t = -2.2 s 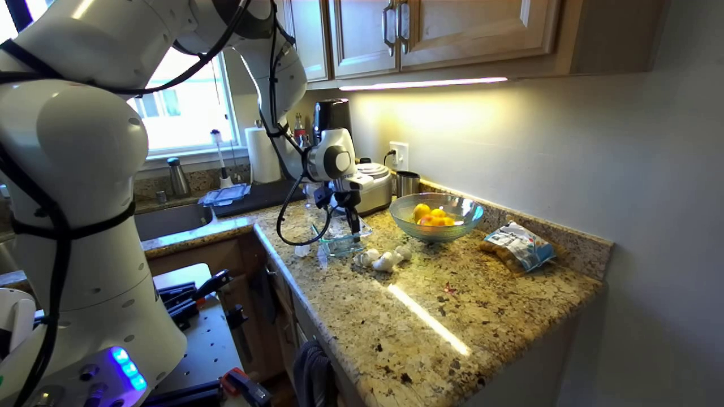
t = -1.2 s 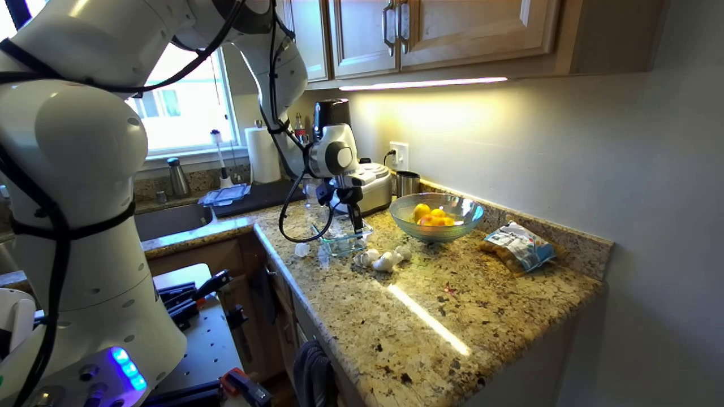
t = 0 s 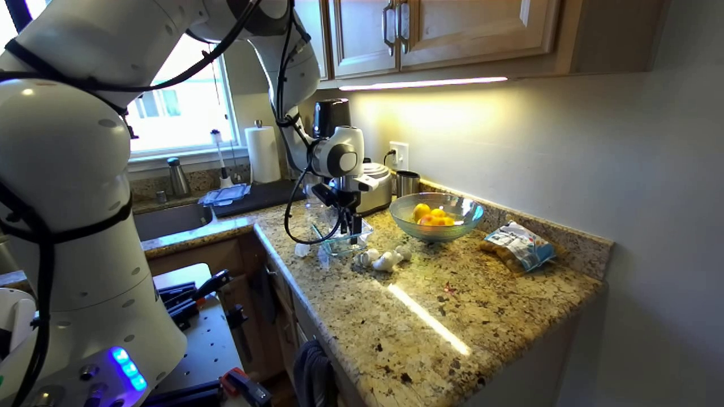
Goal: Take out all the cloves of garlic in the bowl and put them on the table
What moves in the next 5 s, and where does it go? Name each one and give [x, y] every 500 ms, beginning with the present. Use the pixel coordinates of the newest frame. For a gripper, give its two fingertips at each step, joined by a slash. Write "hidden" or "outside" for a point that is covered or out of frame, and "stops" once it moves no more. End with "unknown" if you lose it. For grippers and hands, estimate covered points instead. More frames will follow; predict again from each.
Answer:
garlic clove: [353, 243] [353, 243] [353, 243] [352, 243] [349, 241] [348, 228] [358, 215] [373, 216] [378, 235] [381, 248] hidden
gripper: [354, 243]/[344, 234] [354, 243]/[345, 235] [354, 244]/[347, 237] [355, 243]/[350, 239] [351, 241]/[349, 239] [350, 228]/[348, 226] [355, 210]/[353, 209] [380, 212]/[379, 211] [381, 232]/[380, 230] [386, 247]/[385, 245] [389, 236]/[386, 230]

